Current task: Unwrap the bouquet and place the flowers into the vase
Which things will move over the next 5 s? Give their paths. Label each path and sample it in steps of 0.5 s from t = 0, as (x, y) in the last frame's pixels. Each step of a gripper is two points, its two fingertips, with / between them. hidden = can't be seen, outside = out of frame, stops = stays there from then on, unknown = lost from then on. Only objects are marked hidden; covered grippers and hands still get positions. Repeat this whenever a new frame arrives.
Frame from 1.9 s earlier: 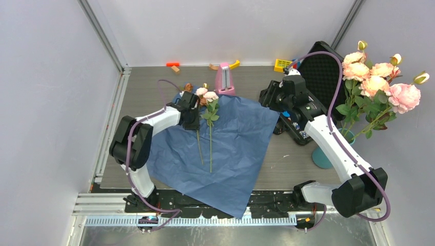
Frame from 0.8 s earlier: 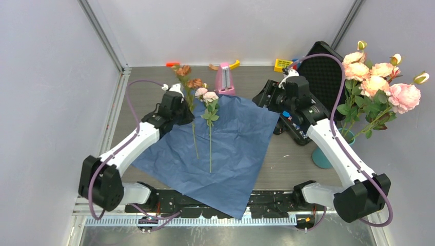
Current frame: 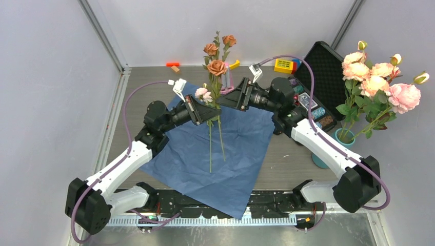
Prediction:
rust-orange rose stem: (218, 87) (220, 86) (221, 87) (226, 86) (261, 75) (304, 64) (334, 60) (364, 56) (374, 57) (375, 62) (375, 72)
robot's left gripper: (221, 110)/(221, 110) (223, 111)/(224, 111) (223, 111)/(224, 111) (223, 111)/(224, 111) (205, 114)/(218, 116) (176, 116)/(193, 117) (171, 116)/(189, 119) stops
robot's right gripper: (217, 100)/(221, 102) (215, 102)/(217, 103) (215, 102)/(215, 102) (216, 102)/(217, 102) (250, 93)/(251, 93) (302, 85)/(303, 85) (335, 80)/(336, 80) (349, 79)/(350, 79) (360, 77)/(361, 78) (358, 83)/(359, 83) (359, 93)/(360, 94)

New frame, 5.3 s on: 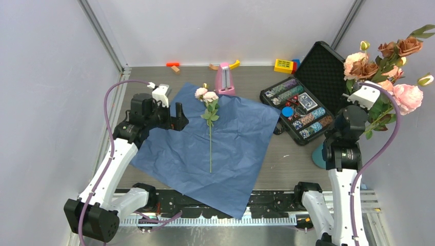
rust-orange rose stem: (376, 77) (373, 81) (369, 85) (371, 90) (372, 95) (366, 97) (358, 99) (346, 96) (334, 92) stops
robot's left gripper: (170, 117)/(188, 120) (170, 117)/(188, 120) (170, 117)/(188, 121) (170, 117)/(188, 121) (171, 117)/(189, 121) (171, 117)/(189, 121) (171, 117)/(189, 121) (171, 117)/(189, 121) (172, 118)/(190, 122) (173, 118)/(191, 122) (185, 129)/(200, 129)
robot's right gripper: (360, 99)/(361, 100) (356, 100)/(364, 103) (357, 98)/(365, 101) (367, 105)/(368, 106) (363, 110)/(364, 111) (358, 111)/(363, 115) (349, 109)/(364, 119) (335, 113)/(352, 123) (326, 120)/(344, 129) (308, 119)/(322, 122) (294, 112)/(308, 115)

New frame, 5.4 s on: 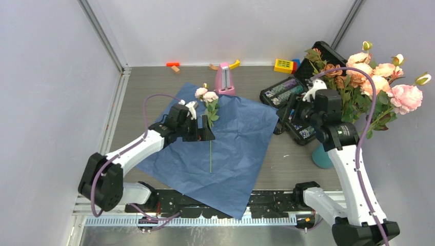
pale pink rose stem: (210, 122) (210, 122) (210, 122) (209, 122) (208, 122) (208, 122) (215, 111) (225, 95) stops
robot's left gripper: (199, 138)/(214, 137) (206, 132)/(215, 132) (208, 134)/(212, 135) (207, 134)/(211, 134) (209, 134)/(210, 134) (207, 132)/(208, 132) (210, 121)/(210, 121) (225, 116)/(225, 116) (228, 116)/(229, 116) stops
robot's right gripper: (278, 112)/(291, 114) (267, 107)/(277, 108) (266, 107)/(275, 108) (265, 107)/(275, 108) (265, 107)/(274, 109) (265, 107)/(274, 109) (254, 107)/(266, 108) (231, 100)/(241, 102) (223, 96)/(231, 98) (224, 91)/(230, 93) (225, 92)/(228, 93)

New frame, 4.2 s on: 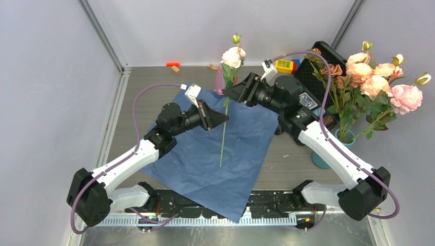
pale pink rose stem: (228, 92) (228, 92) (228, 93) (237, 92) (281, 81) (323, 70) (344, 63) (365, 56) (370, 54) (372, 67) (371, 79)
robot's left gripper: (228, 116)/(229, 117) (228, 117)/(229, 117) (229, 117)/(229, 117) (227, 117)/(230, 119) (207, 117)/(222, 124) (168, 114)/(188, 117) (163, 117)/(183, 119) stops
robot's right gripper: (223, 91)/(231, 94) (224, 92)/(229, 93) (225, 92)/(227, 93) (228, 93)/(229, 93) (269, 88)/(270, 87) (323, 90)/(325, 90) (353, 78)/(356, 78) (357, 66)/(360, 66) (363, 63)/(365, 63) (359, 77)/(362, 77) (360, 91)/(362, 91)

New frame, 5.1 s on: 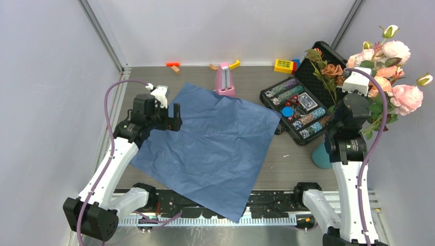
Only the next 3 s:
pale pink rose stem: (370, 80) (369, 86) (367, 92) (362, 96) stops
robot's left gripper: (161, 119)/(182, 121) (162, 119)/(182, 122) (162, 119)/(182, 122) (162, 119)/(182, 121) (161, 118)/(181, 121) (157, 118)/(178, 120) (149, 116)/(171, 116)
robot's right gripper: (360, 92)/(362, 92) (356, 101)/(359, 101) (352, 105)/(358, 107) (346, 108)/(361, 111) (344, 106)/(370, 113) (338, 91)/(367, 98) (305, 77)/(328, 82)

